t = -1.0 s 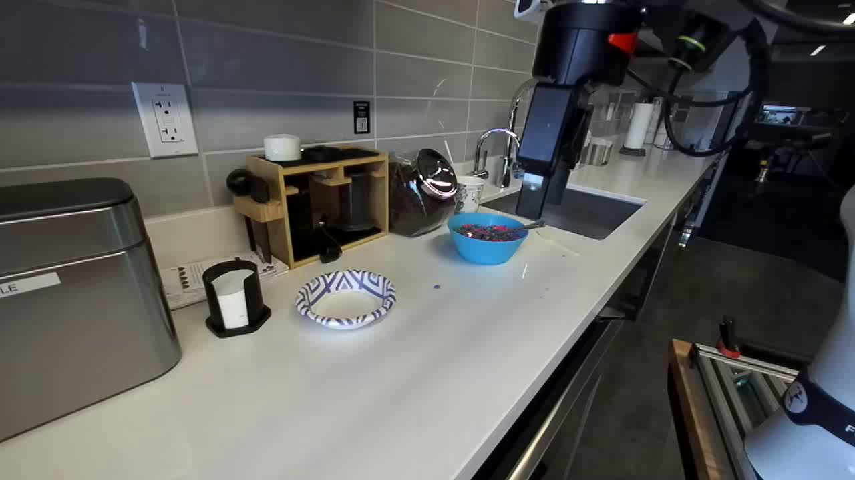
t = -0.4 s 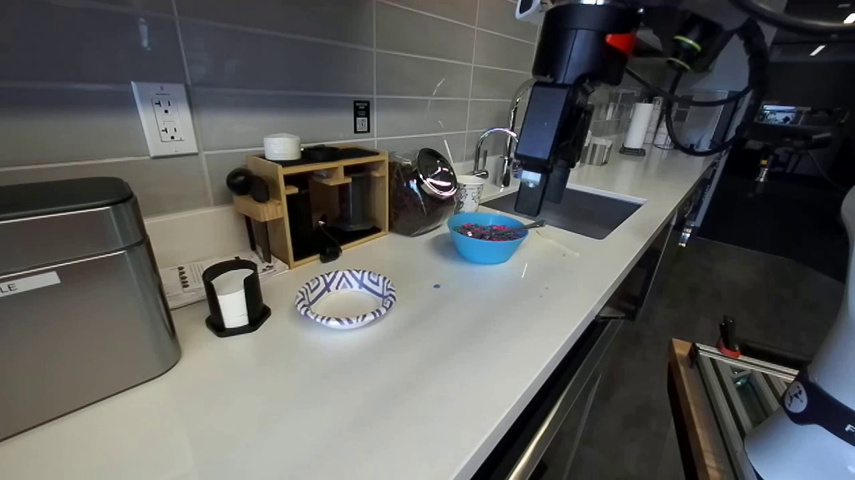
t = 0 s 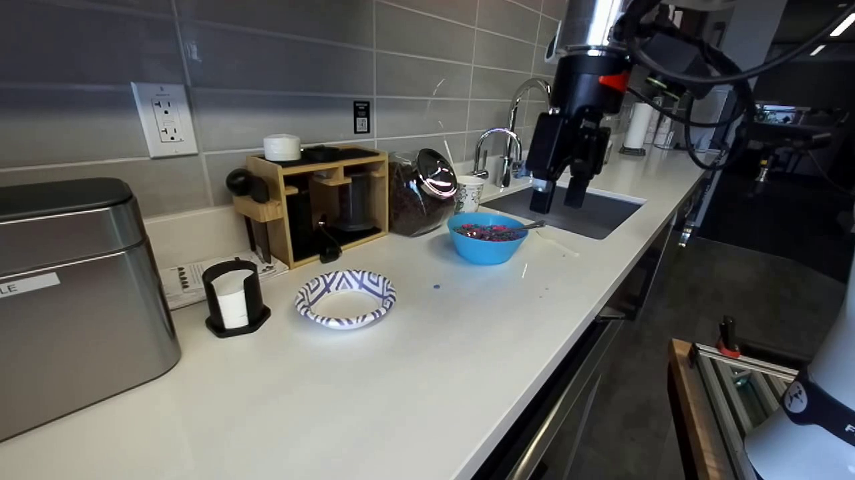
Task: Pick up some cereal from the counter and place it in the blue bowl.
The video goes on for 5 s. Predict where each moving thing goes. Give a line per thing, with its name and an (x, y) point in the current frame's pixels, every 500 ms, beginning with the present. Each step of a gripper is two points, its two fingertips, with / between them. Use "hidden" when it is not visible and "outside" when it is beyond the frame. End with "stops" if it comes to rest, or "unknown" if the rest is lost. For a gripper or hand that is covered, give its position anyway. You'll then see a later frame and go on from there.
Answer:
gripper: (571, 207)/(541, 213) (617, 220)/(583, 223) (613, 212)/(578, 214) (609, 211)/(574, 211) (595, 227)/(568, 231) (591, 234)/(567, 241) (578, 231)/(562, 242) (574, 237)/(562, 250) (565, 246)/(557, 255) (560, 253)/(556, 258) (561, 253)/(558, 258)

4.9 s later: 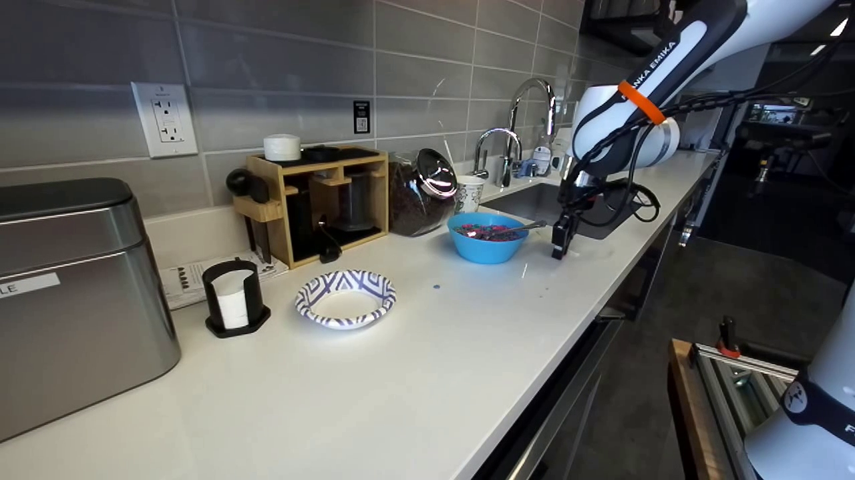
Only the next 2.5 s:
gripper: (561, 253)/(557, 258) (563, 254)/(560, 257) (563, 255)/(563, 255) (545, 209)/(545, 209) (512, 174)/(511, 174) (497, 173)/(490, 173)

